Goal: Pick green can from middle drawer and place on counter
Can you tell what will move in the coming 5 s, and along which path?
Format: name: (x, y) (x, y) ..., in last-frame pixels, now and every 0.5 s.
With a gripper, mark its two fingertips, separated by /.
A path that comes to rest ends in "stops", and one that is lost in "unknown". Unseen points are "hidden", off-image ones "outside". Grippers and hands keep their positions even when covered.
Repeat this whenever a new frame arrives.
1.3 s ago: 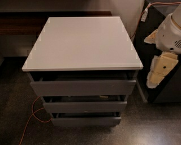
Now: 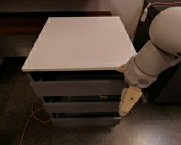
robot gripper: (117, 70)/(121, 114) (113, 78)/(115, 122) (111, 82)/(112, 125) (104, 84)/(105, 127) (96, 88)/(97, 130) (88, 92)/(89, 134) (82, 98)/(83, 139) (78, 100)/(81, 140) (75, 102)/(79, 141) (78, 104)/(82, 141) (82, 105)/(85, 142)

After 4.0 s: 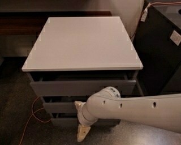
robot gripper: (75, 102)/(79, 141) (78, 104)/(82, 141) (82, 105)/(85, 142) (86, 103)/(89, 138) (90, 101)/(92, 134) (93, 100)/(95, 130) (93, 99)/(94, 129) (93, 98)/(93, 127) (93, 97)/(93, 125) (93, 97)/(92, 124) (92, 97)/(92, 120)

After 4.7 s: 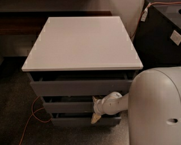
green can: (69, 91) (69, 91) (69, 92) (69, 92) (69, 93) (68, 93) (68, 94) stops
robot gripper: (93, 96)/(92, 123) (92, 98)/(92, 118) (92, 99)/(91, 113) (91, 101)/(91, 109) (90, 102)/(90, 110) (90, 102)/(89, 112) (89, 103)/(89, 112) (88, 104)/(88, 113) stops

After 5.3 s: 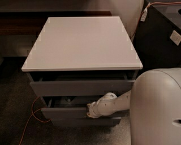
gray drawer: (85, 107) (85, 107) (85, 107) (85, 107) (85, 108) (85, 109) (85, 111) (85, 113) (85, 114) stops
green can: (68, 95) (68, 95) (68, 96) (68, 96) (68, 97) (68, 99) (68, 100) (67, 103) (67, 105) stops
robot gripper: (87, 105)/(87, 114) (87, 105)/(87, 114) (87, 105)/(87, 114) (87, 105)/(87, 114) (87, 107)/(87, 116) (86, 109)/(86, 118) (85, 111)/(86, 121) (84, 115)/(85, 125) (83, 118)/(84, 128) (83, 118)/(84, 128) (83, 120)/(84, 129)

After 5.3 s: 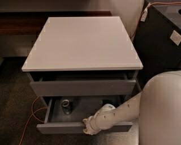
gray drawer: (85, 115) (85, 116) (85, 118) (85, 118) (85, 120) (85, 121) (85, 122) (85, 124) stops
green can: (67, 107) (67, 108) (66, 110) (66, 111) (66, 114) (66, 116) (65, 118) (65, 122) (65, 123) stops
robot gripper: (83, 120)/(83, 130) (83, 122)/(83, 132) (82, 124)/(83, 135) (82, 126)/(83, 136) (82, 128)/(83, 139) (82, 131)/(82, 142) (81, 133)/(82, 144) (81, 138)/(82, 144) (78, 133)/(81, 144) (75, 125)/(79, 144) (72, 121)/(76, 144)

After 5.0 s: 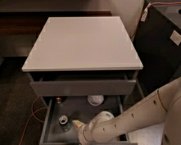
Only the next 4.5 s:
robot gripper: (72, 121)/(76, 144) (72, 120)/(75, 144) (69, 118)/(72, 144) (66, 114)/(69, 144) (68, 111)/(70, 144) (73, 108)/(75, 142) (77, 106)/(76, 140) (78, 103)/(74, 135) (78, 102)/(73, 132) (78, 101)/(72, 129)

